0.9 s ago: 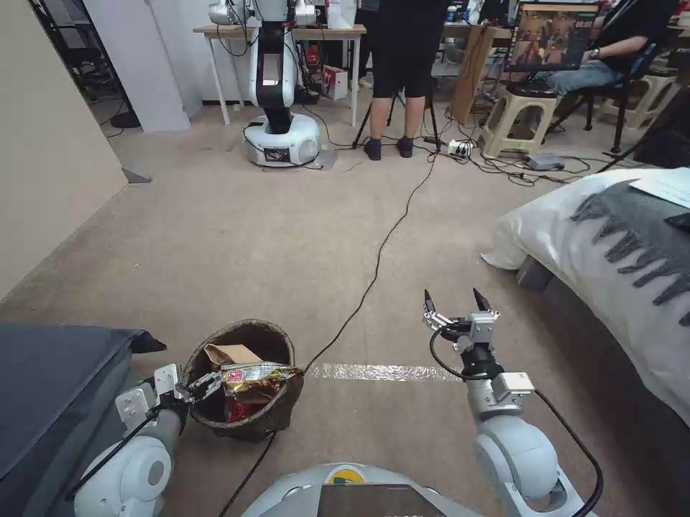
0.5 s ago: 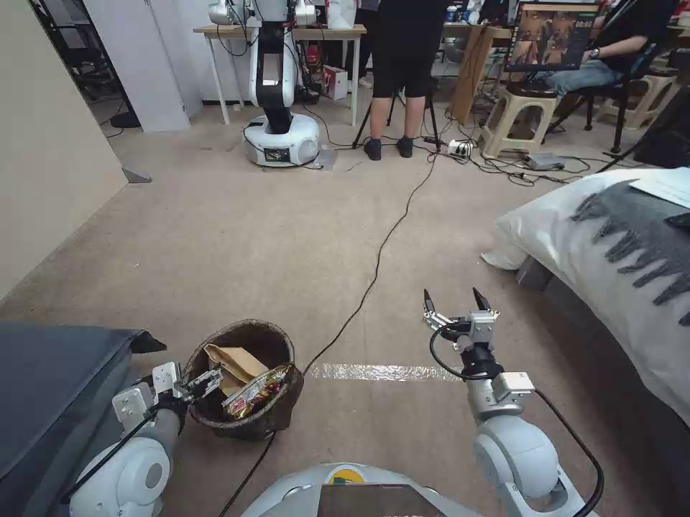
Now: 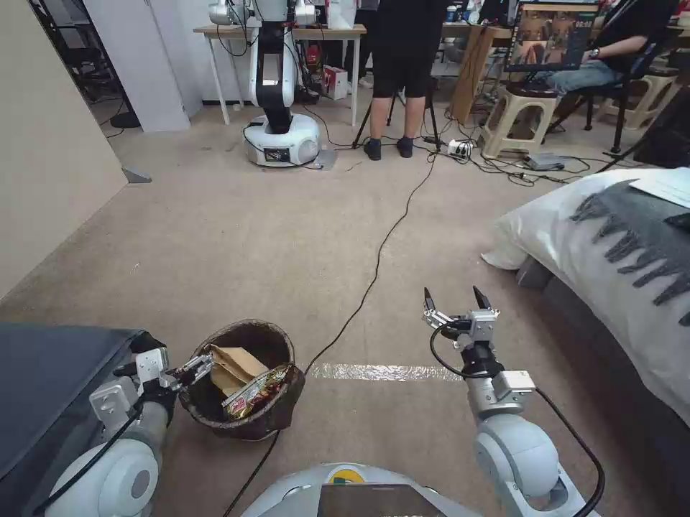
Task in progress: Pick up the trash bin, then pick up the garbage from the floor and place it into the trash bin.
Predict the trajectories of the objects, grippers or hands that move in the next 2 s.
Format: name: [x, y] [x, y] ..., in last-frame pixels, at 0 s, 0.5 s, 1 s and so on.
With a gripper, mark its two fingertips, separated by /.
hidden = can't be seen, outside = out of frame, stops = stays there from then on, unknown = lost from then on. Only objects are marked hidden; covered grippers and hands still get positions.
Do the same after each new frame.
robot's left gripper: [163, 363]/[211, 345] [156, 313]/[208, 301] [139, 289]/[199, 283] [131, 302]/[196, 295] [134, 308]/[199, 301]

